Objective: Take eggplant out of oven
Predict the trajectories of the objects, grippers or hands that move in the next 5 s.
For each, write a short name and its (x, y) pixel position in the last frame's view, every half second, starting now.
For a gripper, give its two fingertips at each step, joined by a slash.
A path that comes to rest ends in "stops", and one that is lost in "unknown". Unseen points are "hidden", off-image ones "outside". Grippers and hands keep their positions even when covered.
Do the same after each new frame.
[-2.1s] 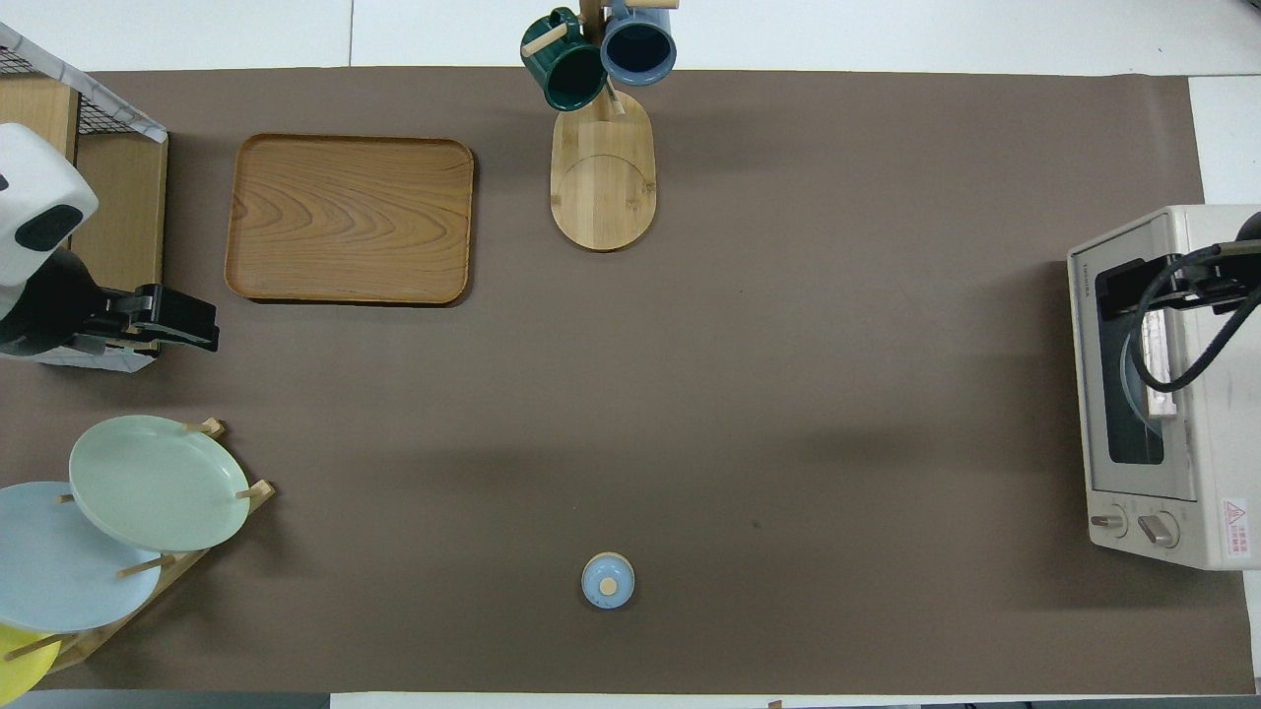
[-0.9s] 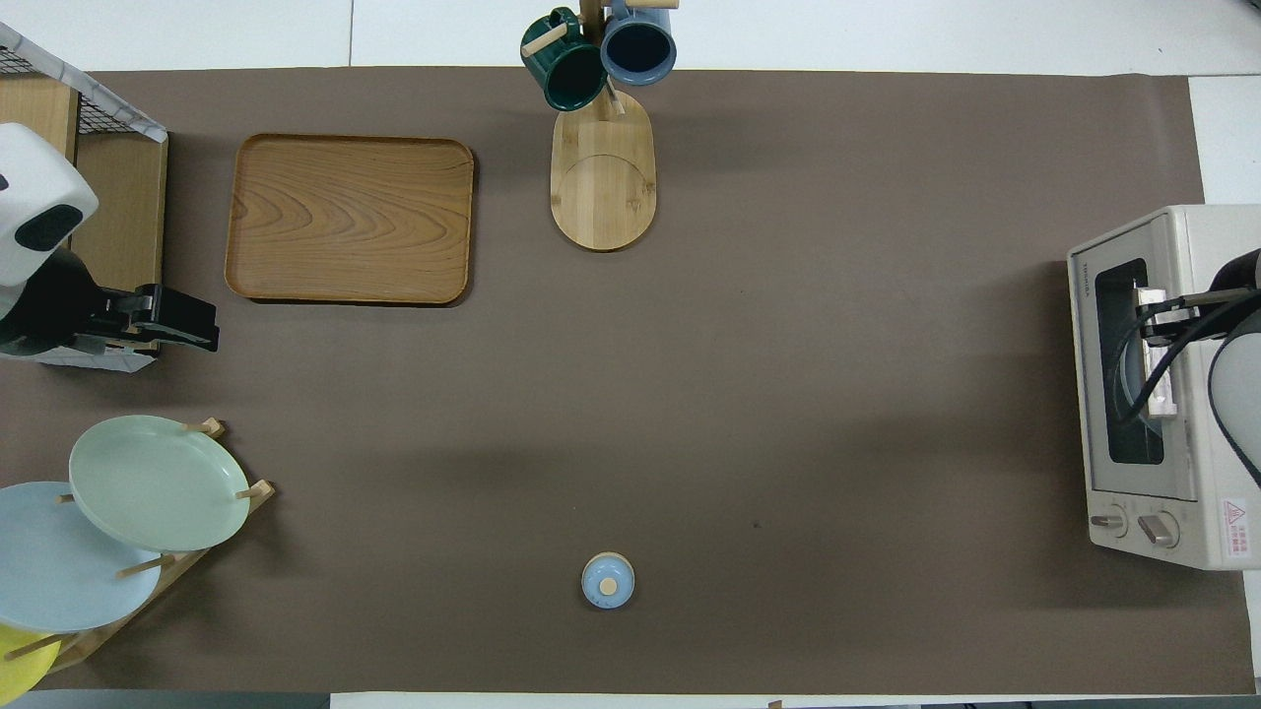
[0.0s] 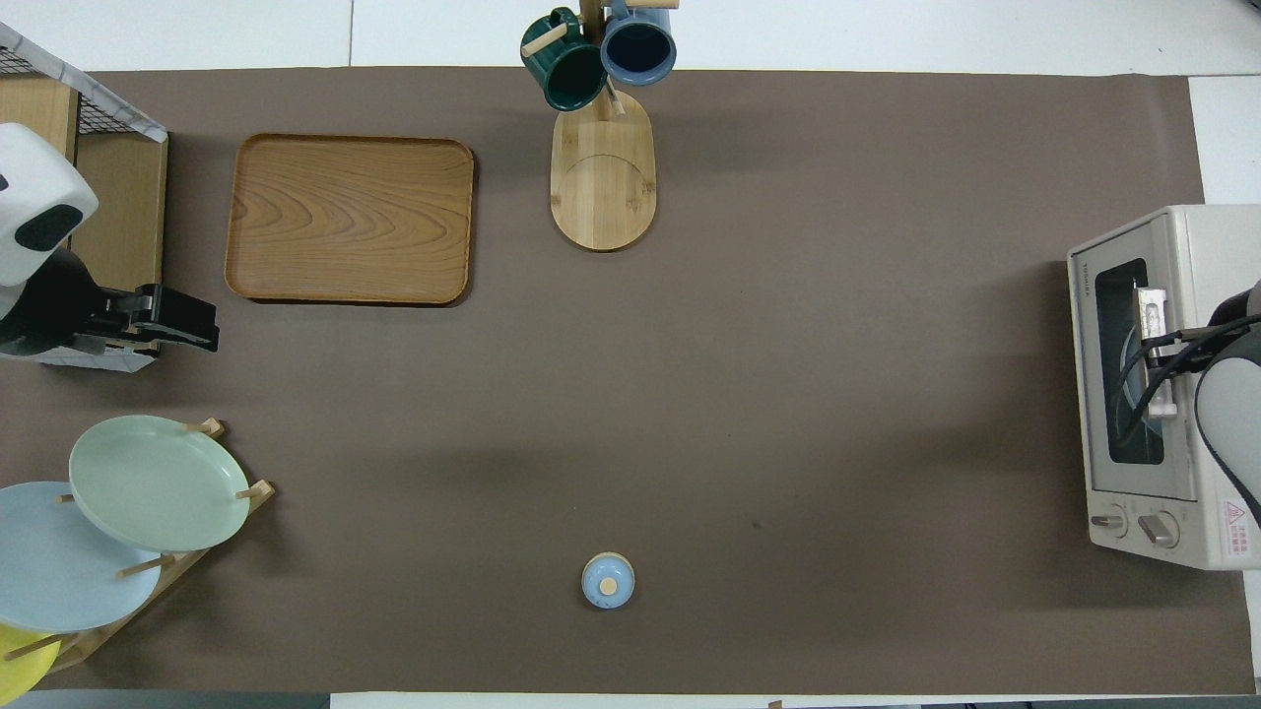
toaster oven door: (1131, 360) (1060, 362) (1029, 366) stops
light blue plate: hidden hidden hidden hidden hidden hidden (1096, 358) (996, 366) (776, 390) (647, 407) (644, 410)
purple eggplant: hidden hidden hidden hidden hidden hidden (1094, 360) (1002, 371) (801, 390) (664, 400) (647, 413)
robot's right gripper: (1160, 367)/(1159, 367) (1039, 371)/(1038, 371) (965, 377)/(964, 377) (947, 375)/(946, 375) (962, 357)/(947, 358) (1070, 362)/(1031, 364) (1034, 375)/(1020, 377) (929, 374)/(926, 374) (692, 417)/(690, 417) (575, 423)/(573, 424) (592, 411)/(562, 414)

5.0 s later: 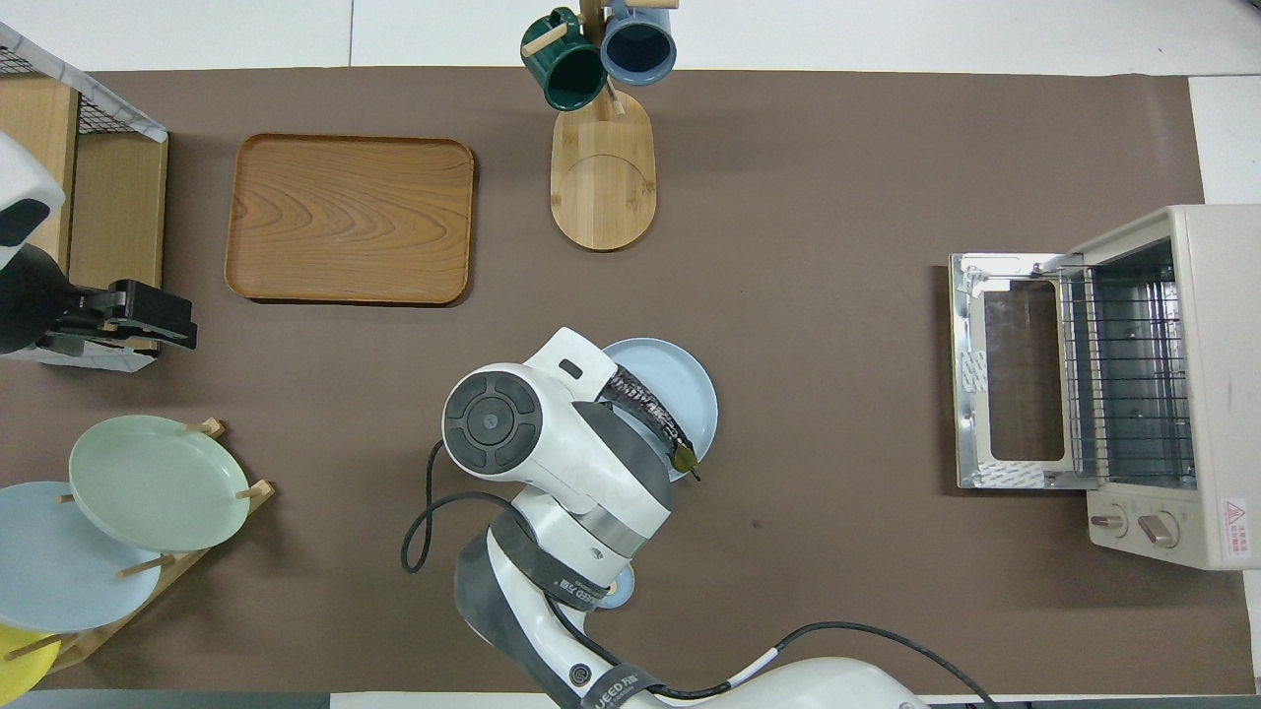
toaster oven door: (1021, 370) (1021, 370) (1021, 370) (1021, 370) (1063, 366) (1124, 360) stops
purple eggplant: (646, 414) (642, 414) (642, 414) (642, 414) (646, 414) (641, 409) (562, 353) (357, 278) (342, 246) (339, 234) (343, 230)
robot's left gripper: (178, 332)/(71, 341) (301, 334)/(201, 358) (551, 339)/(483, 391) (640, 348)/(595, 404) (646, 364)/(604, 416) (633, 382)/(617, 402) (552, 306)/(529, 324) (360, 238)/(333, 246) (349, 202)/(325, 207) (358, 197)/(318, 204) (308, 176)/(232, 191)
robot's right gripper: (595, 409)/(564, 412) (861, 350)/(860, 350) (940, 392)/(940, 392) (951, 391)/(950, 391) (967, 388)/(966, 388) (1172, 369)/(1172, 369) (1147, 339)/(1146, 339) (1101, 325)/(1046, 336) (1158, 320)/(1061, 334) (1183, 323)/(1084, 332) (1193, 322)/(1092, 327)

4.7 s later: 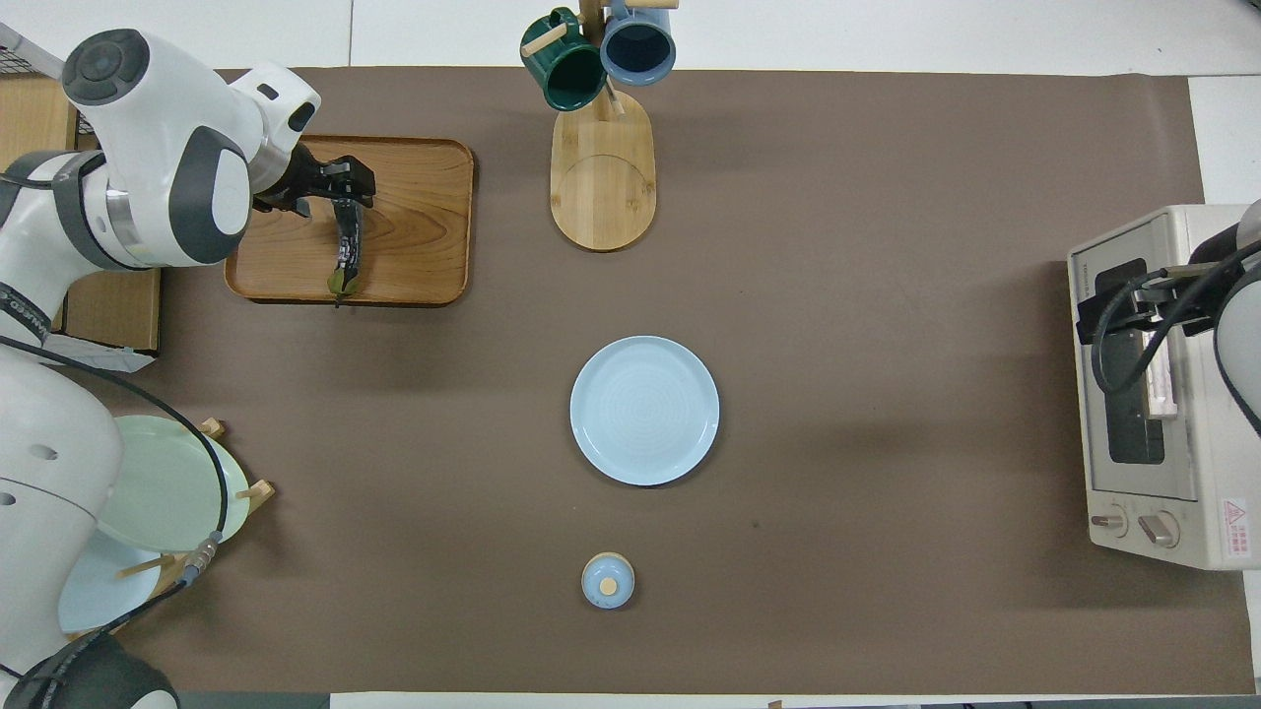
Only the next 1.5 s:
robot's left gripper: (359, 195)/(302, 205) (259, 184)/(175, 202) (169, 263)/(66, 283) (191, 340)/(90, 358)

